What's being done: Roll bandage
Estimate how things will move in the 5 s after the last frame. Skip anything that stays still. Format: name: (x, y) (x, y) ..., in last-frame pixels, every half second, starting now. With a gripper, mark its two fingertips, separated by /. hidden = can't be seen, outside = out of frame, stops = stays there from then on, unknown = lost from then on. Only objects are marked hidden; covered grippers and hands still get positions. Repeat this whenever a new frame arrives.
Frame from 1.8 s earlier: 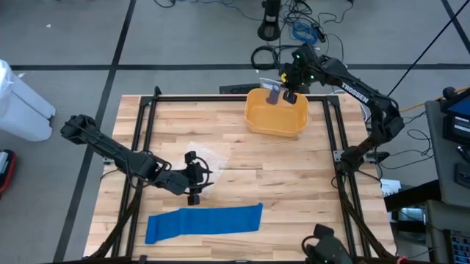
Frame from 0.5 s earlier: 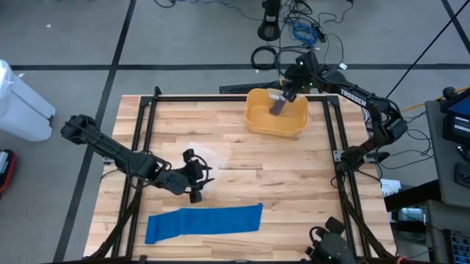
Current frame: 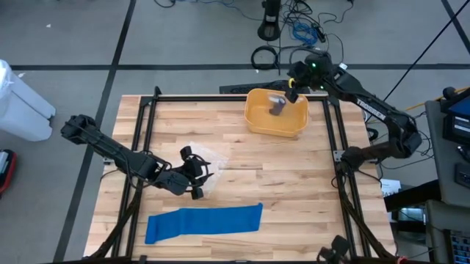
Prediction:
robot's left gripper: (211, 163)/(213, 173) (209, 158)/(213, 167) (202, 155)/(206, 164) (197, 182)/(198, 191) (193, 192)/(194, 201) (169, 214)/(171, 223) (151, 224)/(158, 229) (149, 222)/(158, 228) (143, 218)/(155, 227) (150, 220)/(153, 222) (161, 212)/(162, 214)
robot's right gripper: (282, 81)/(286, 75) (273, 101)/(276, 95) (247, 166)/(248, 158) (233, 202)/(231, 195) (223, 216)/(220, 210) (225, 211)/(223, 204) (228, 213)/(226, 206) (229, 217)/(227, 210) (229, 218)/(228, 211) (230, 218)/(228, 211) (234, 210)/(232, 203)

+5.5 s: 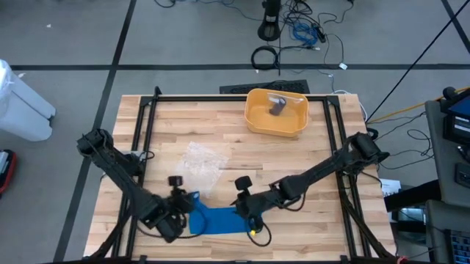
blue elastic bandage: (218, 217) (226, 215) (228, 215) (228, 215) (229, 215) (231, 212) (235, 208) (246, 211) stops
robot's left gripper: (191, 193)/(192, 196) (217, 187)/(217, 190) (221, 188)/(220, 191) (223, 191)/(222, 194) (225, 191)/(224, 194) (220, 185)/(219, 195) (201, 171)/(204, 185) (220, 185)/(222, 197) (228, 190)/(229, 198) stops
robot's right gripper: (232, 210)/(230, 205) (228, 198)/(227, 193) (225, 193)/(225, 187) (225, 194)/(225, 189) (225, 191)/(225, 190) (228, 183)/(228, 183) (241, 181)/(241, 181) (257, 194)/(257, 194) (257, 196)/(257, 196) (254, 188)/(254, 188) (255, 191)/(255, 191)

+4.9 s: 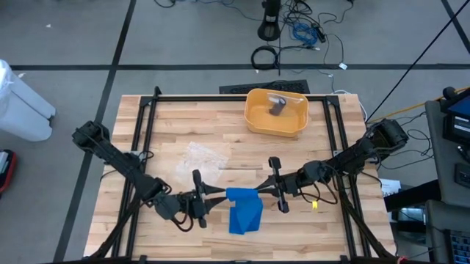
robot's left gripper: (226, 190)/(227, 197) (223, 192)/(224, 199) (230, 190)/(230, 197) (230, 190)/(230, 197) (227, 187)/(228, 194) (226, 185)/(227, 196) (225, 187)/(226, 198) (229, 182)/(230, 194) (234, 186)/(234, 191) (232, 180)/(232, 181) (228, 183)/(228, 184)
robot's right gripper: (255, 191)/(255, 191) (255, 191)/(255, 191) (255, 192)/(255, 192) (253, 186)/(253, 186) (253, 185)/(253, 185) (253, 186)/(253, 186) (253, 184)/(253, 184) (252, 185)/(252, 185) (252, 186)/(252, 186) (254, 189)/(253, 183) (267, 197)/(264, 187)

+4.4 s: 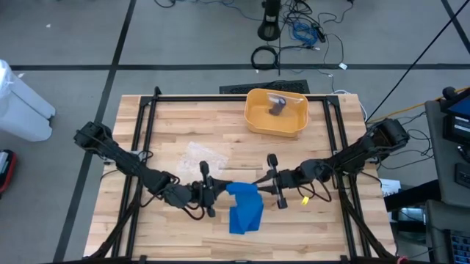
blue elastic bandage: (246, 206) (246, 204) (245, 202) (244, 198) (243, 198) (243, 196) (247, 184) (249, 179) (249, 182) (249, 191) (247, 217)
robot's left gripper: (233, 181)/(233, 181) (228, 184)/(228, 184) (231, 177)/(231, 178) (231, 168)/(231, 169) (230, 169)/(231, 169) (231, 174)/(231, 174) (233, 180)/(233, 181) (233, 185)/(233, 185) (234, 189)/(234, 189) (234, 199)/(234, 199) (234, 206)/(234, 206)
robot's right gripper: (252, 188)/(251, 185) (268, 196)/(265, 186) (255, 203)/(253, 194) (246, 215)/(246, 215) (245, 226)/(245, 226) (244, 212)/(244, 212) (250, 175)/(250, 175) (244, 144)/(244, 144) (248, 154)/(250, 150) (258, 151)/(258, 144) (265, 166)/(266, 159)

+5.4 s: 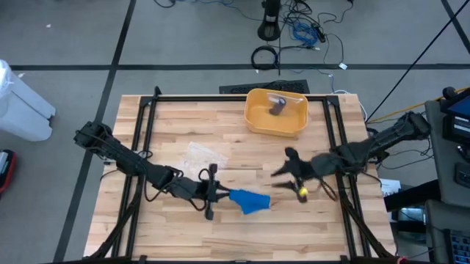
blue elastic bandage: (250, 201) (251, 196) (252, 191) (253, 186) (251, 182) (247, 179) (247, 184) (247, 188) (246, 192) (248, 188) (245, 185)
robot's left gripper: (236, 192)/(236, 193) (237, 187)/(237, 188) (236, 187)/(236, 188) (236, 193)/(236, 194) (234, 178)/(234, 179) (232, 177)/(233, 177) (233, 167)/(233, 167) (231, 166)/(231, 166) (232, 169)/(232, 170) (232, 182)/(232, 182) (231, 189)/(231, 189)
robot's right gripper: (272, 185)/(270, 176) (266, 201)/(264, 192) (266, 189)/(266, 189) (275, 178)/(275, 176) (263, 195)/(262, 178) (247, 186)/(248, 176) (248, 205)/(248, 205) (254, 220)/(254, 220) (246, 214)/(246, 214) (240, 176)/(240, 176) (237, 163)/(238, 161)

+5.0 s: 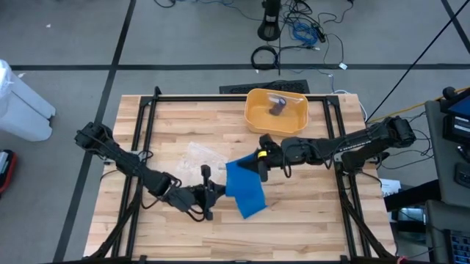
blue elastic bandage: (245, 185) (243, 190) (245, 203) (247, 211) (248, 203) (248, 205) (246, 191) (245, 191) (244, 196) (243, 198) (244, 194)
robot's left gripper: (231, 189)/(231, 189) (229, 196)/(229, 196) (229, 206)/(229, 207) (231, 200)/(231, 200) (231, 194)/(232, 195) (232, 192)/(232, 193) (231, 192)/(231, 193) (236, 201)/(236, 201) (238, 193)/(238, 194) (234, 193)/(234, 193) (234, 188)/(234, 188)
robot's right gripper: (237, 163)/(238, 161) (248, 180)/(249, 175) (258, 177)/(259, 169) (268, 190)/(268, 180) (264, 215)/(263, 204) (259, 215)/(259, 214) (260, 187)/(260, 187) (258, 173)/(258, 172) (264, 204)/(264, 191) (258, 212)/(259, 198) (247, 200)/(248, 193)

